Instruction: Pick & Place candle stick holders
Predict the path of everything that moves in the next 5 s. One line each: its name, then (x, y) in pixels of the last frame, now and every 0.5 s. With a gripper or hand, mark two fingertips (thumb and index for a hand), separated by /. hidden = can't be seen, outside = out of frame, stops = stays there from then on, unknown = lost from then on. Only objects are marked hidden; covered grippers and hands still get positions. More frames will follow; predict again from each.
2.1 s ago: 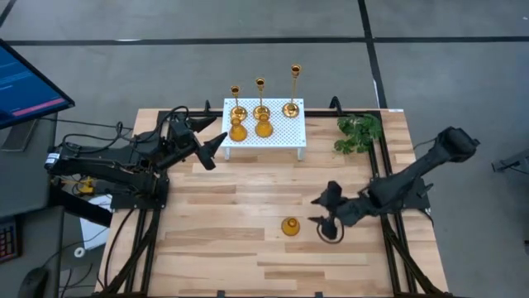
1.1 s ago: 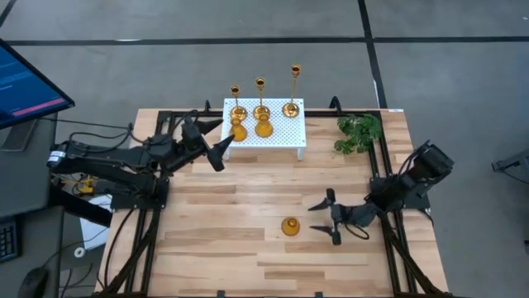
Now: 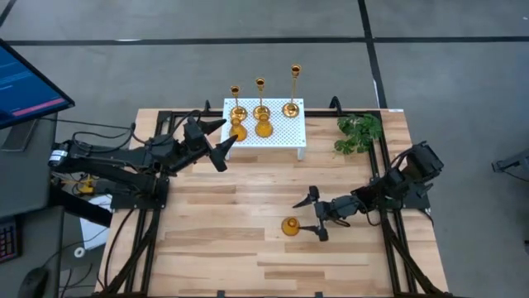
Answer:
amber glass candlestick holder: (290, 226) (290, 226) (290, 225) (289, 223) (293, 192) (298, 147) (294, 133) (288, 128) stops
robot's left gripper: (216, 115)/(226, 128) (216, 114)/(226, 128) (216, 114)/(226, 128) (216, 114)/(226, 128) (212, 112)/(222, 125) (208, 110)/(217, 122) stops
robot's right gripper: (296, 229)/(293, 209) (290, 235)/(286, 216) (288, 231)/(284, 218) (286, 227)/(285, 220) (288, 197)/(288, 190) (294, 146)/(296, 139) (287, 124)/(289, 118) (280, 126)/(283, 120) (280, 126)/(283, 118) (280, 126)/(286, 113) (293, 116)/(301, 102)

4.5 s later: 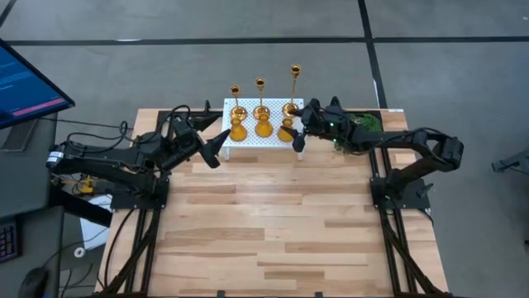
robot's left gripper: (208, 109)/(217, 122) (208, 109)/(217, 122) (208, 109)/(217, 122) (197, 107)/(204, 118) (197, 118)/(199, 120) (203, 133)/(203, 133) (187, 135)/(187, 135) (193, 143)/(193, 143) (205, 158)/(205, 158) (209, 164)/(209, 164) (210, 165)/(210, 165)
robot's right gripper: (280, 126)/(286, 113) (293, 116)/(301, 102) (313, 103)/(323, 90) (360, 109)/(368, 95) (353, 133)/(354, 125) (339, 150)/(339, 150) (351, 150)/(351, 150) (339, 159)/(339, 159) (333, 168)/(333, 168) (332, 178)/(332, 178) (332, 179)/(332, 179)

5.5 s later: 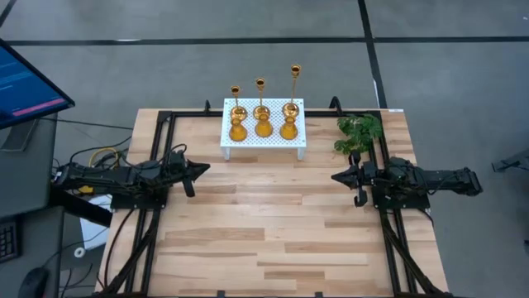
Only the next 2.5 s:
human hand: outside outside outside (12, 276)/(33, 273) (18, 275)/(38, 270) (23, 276)/(40, 269)

